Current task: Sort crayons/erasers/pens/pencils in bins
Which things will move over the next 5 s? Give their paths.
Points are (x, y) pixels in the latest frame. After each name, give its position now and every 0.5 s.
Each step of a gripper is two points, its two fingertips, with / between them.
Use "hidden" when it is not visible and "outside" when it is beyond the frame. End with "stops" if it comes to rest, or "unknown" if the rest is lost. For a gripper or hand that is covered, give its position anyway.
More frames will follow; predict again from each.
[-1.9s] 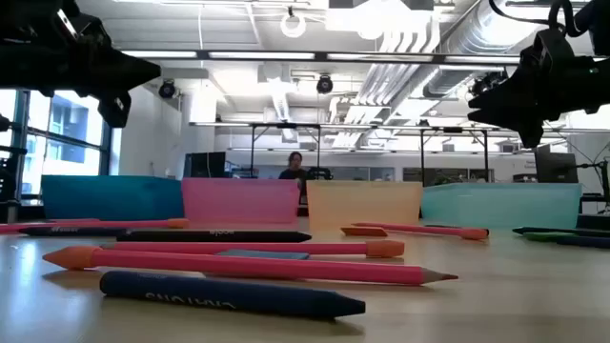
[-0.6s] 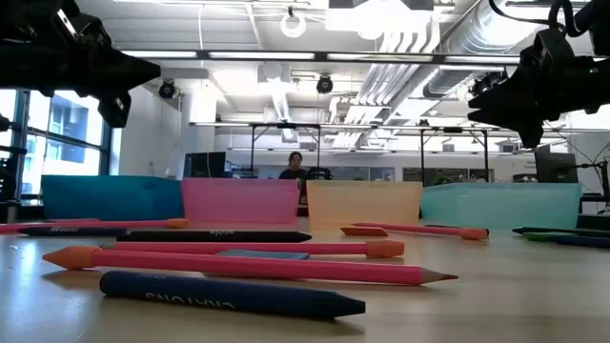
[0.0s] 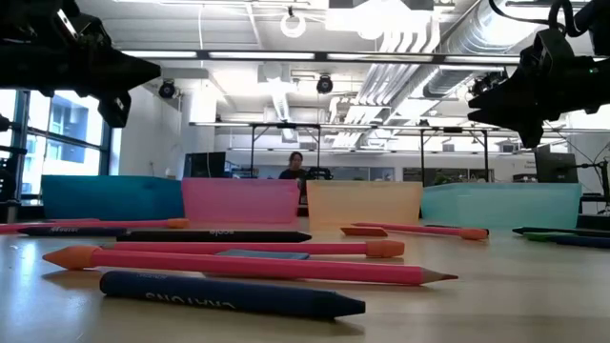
robot's right gripper: (467, 109)/(467, 120) (467, 109)/(467, 120) (467, 109)/(467, 120) (467, 108)/(468, 121) (466, 72)/(465, 88) (482, 56)/(484, 72) (512, 99)/(519, 112) (562, 132)/(570, 142) (594, 176)/(601, 181) outside outside

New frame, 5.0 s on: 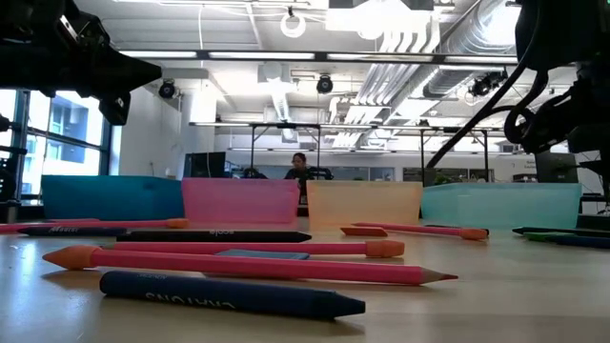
black pen: (575, 232) (575, 232) (575, 232) (575, 232) (566, 219) (510, 153) (467, 111) (461, 119) (469, 158) hidden hidden
robot's left gripper: (162, 73)/(162, 73) (162, 73)/(162, 73) (162, 73)/(162, 73) (162, 73)/(162, 73) (162, 72)/(162, 72) (162, 72)/(162, 72) (163, 73)/(163, 72) (168, 89)/(166, 75) (167, 61)/(164, 42) (167, 31)/(164, 12) (178, 49)/(180, 34)
robot's right gripper: outside outside outside outside outside (526, 159)/(526, 159) (467, 116)/(468, 116) (460, 124)/(460, 124) (473, 165)/(473, 165) (483, 196)/(483, 196) (488, 211)/(492, 210)

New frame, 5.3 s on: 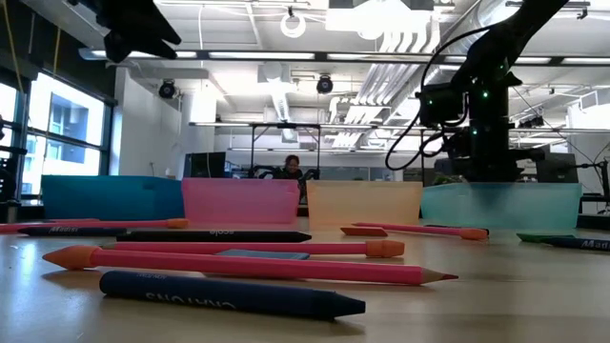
pink pencil with orange cap: (90, 226) (90, 226) (90, 226) (90, 226) (90, 226) (90, 226) (89, 226) (89, 220) (109, 178) (153, 121) (151, 122)
robot's left gripper: (178, 58)/(181, 45) (162, 95)/(165, 82) (163, 145)/(168, 139) (181, 175)/(190, 170) (176, 201)/(186, 200) (176, 214)/(185, 215) (170, 233)/(177, 235) (175, 231)/(176, 231) (202, 181)/(203, 181) (218, 108)/(220, 107) (185, 110)/(187, 110)
robot's right gripper: (486, 211)/(496, 209) (483, 188)/(494, 187) (474, 155)/(486, 157) (475, 152)/(487, 153) (475, 151)/(487, 153) (475, 152)/(487, 153) (475, 151)/(487, 153) (470, 147)/(480, 149) (458, 126)/(466, 129) (457, 123)/(464, 126) (445, 114)/(453, 118)

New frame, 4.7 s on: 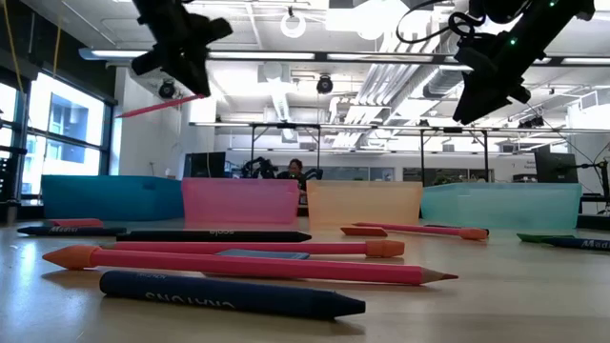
pink pencil with orange cap: (162, 106) (145, 135) (140, 167) hidden hidden hidden hidden hidden hidden hidden hidden
robot's left gripper: (204, 98)/(206, 97) (178, 133)/(180, 133) (177, 171)/(178, 171) (176, 183)/(177, 183) (173, 183)/(176, 184) (171, 182)/(179, 183) (190, 151)/(198, 149) (198, 118)/(206, 116) (194, 120)/(202, 118) stops
robot's right gripper: (455, 122)/(462, 125) (445, 114)/(453, 118) (433, 102)/(441, 109) (409, 50)/(415, 60) (414, 62)/(420, 72) (449, 101)/(455, 111) (478, 107)/(478, 112) (513, 150)/(509, 154) (542, 188)/(525, 189) (559, 218)/(528, 214) (575, 250)/(541, 241)

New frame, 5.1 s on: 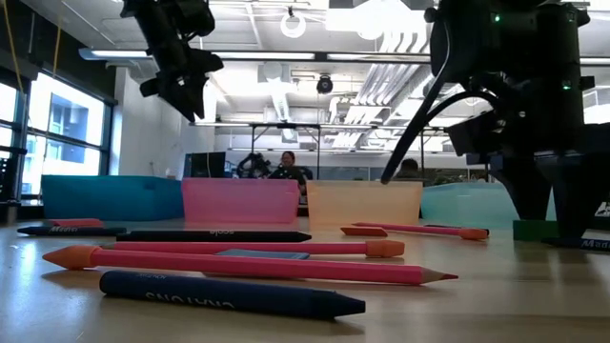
green eraser: (540, 231) (551, 232) (500, 183) (403, 131) (383, 116) (366, 113) (360, 156) hidden hidden hidden hidden
robot's left gripper: (194, 121)/(201, 119) (194, 121)/(201, 119) (192, 122)/(199, 120) (202, 118)/(209, 115) (216, 111)/(222, 109) (221, 108)/(228, 105) (223, 107)/(230, 104) (227, 105)/(234, 101) (234, 100)/(240, 95) (221, 103)/(227, 97) (198, 106)/(205, 100)
robot's right gripper: (572, 249)/(539, 240) (549, 244)/(547, 244) (520, 200)/(519, 200) (388, 132)/(388, 133) (352, 106)/(352, 106) (364, 106)/(364, 106) (355, 154)/(356, 154) (353, 194)/(353, 194) (352, 209)/(352, 209) (350, 209)/(354, 210) (334, 181)/(341, 184)

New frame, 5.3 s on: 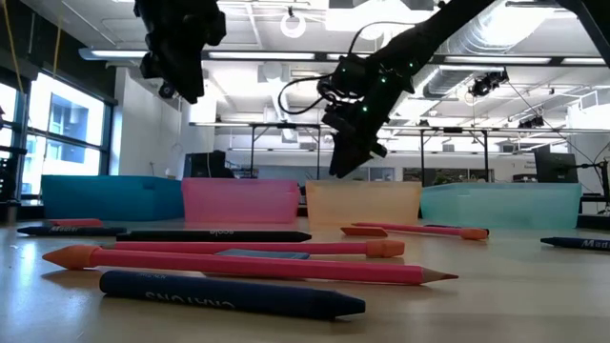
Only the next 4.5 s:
robot's left gripper: (195, 103)/(201, 98) (187, 99)/(191, 93) (179, 90)/(181, 81) (166, 84)/(170, 67) (189, 101)/(194, 86) (162, 116)/(161, 103) (110, 133)/(94, 121) (88, 205)/(67, 207) (58, 234)/(32, 240) (65, 237)/(46, 242)
robot's right gripper: (332, 174)/(339, 177) (342, 169)/(350, 174) (363, 125)/(371, 130) (405, 96)/(411, 100) (439, 91)/(442, 93) (475, 99)/(478, 101) (502, 102)/(507, 106) (491, 98)/(496, 103) (486, 96)/(492, 101) (482, 95)/(488, 100)

